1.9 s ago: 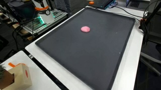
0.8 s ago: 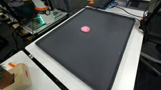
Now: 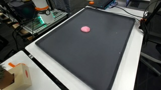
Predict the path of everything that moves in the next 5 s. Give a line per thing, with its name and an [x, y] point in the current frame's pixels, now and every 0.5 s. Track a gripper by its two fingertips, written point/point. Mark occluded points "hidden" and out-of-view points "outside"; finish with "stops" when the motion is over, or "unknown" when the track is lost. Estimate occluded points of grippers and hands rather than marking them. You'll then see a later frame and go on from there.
gripper: outside outside outside outside [84, 6]/[86, 3] [86, 13]/[87, 11] [88, 15]/[89, 13] [89, 16]/[89, 14] [90, 19]/[91, 17] [89, 25]/[92, 22] [86, 29]/[91, 25]

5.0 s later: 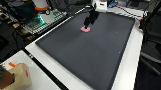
gripper: [86, 29]/[91, 25] [84, 32]/[92, 27] [80, 31]/[89, 26] [79, 28]/[87, 22] [79, 25]/[87, 18] [81, 22]/[88, 15] [82, 19]/[87, 14] [84, 13]/[89, 9] [86, 11]/[90, 7] [84, 19]/[88, 15] [82, 25]/[86, 20]

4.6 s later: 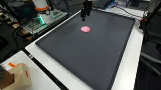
gripper: [84, 21]/[88, 16] [82, 26]/[86, 21] [83, 29]/[87, 24] [83, 31]/[86, 27] [85, 30]/[86, 29] [85, 29]/[86, 29] [85, 30]/[87, 28] [85, 28]/[90, 23] [79, 30]/[87, 25] [79, 33]/[88, 28] [79, 35]/[87, 30]

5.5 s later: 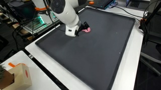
gripper: [78, 35]/[86, 30] [81, 34]/[88, 28] [84, 30]/[90, 24] [85, 27]/[90, 22] [85, 24]/[87, 20] [88, 25]/[87, 22] [92, 26]/[89, 24] [93, 27]/[89, 25] [93, 27]/[89, 25] [93, 26]/[91, 23] [93, 21]/[93, 17]

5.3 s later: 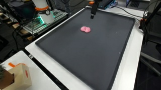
gripper: [92, 19]/[94, 15] [90, 15]/[94, 12] [87, 18]/[94, 17] [83, 21]/[92, 20] [84, 24]/[93, 23] [82, 26]/[91, 26] [82, 29]/[89, 28] [85, 29]/[86, 29] [85, 29]/[86, 29] [83, 29]/[88, 29] [83, 27]/[92, 27]

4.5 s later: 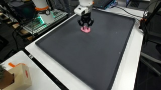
gripper: [84, 29]/[88, 29] [83, 27]/[92, 27] [81, 27]/[90, 27] [78, 30]/[88, 31] [78, 32]/[87, 33] [79, 33]/[88, 34] [79, 32]/[88, 33] [81, 31]/[90, 31] [83, 28]/[92, 26] [85, 27]/[93, 24] [87, 30]/[92, 26]

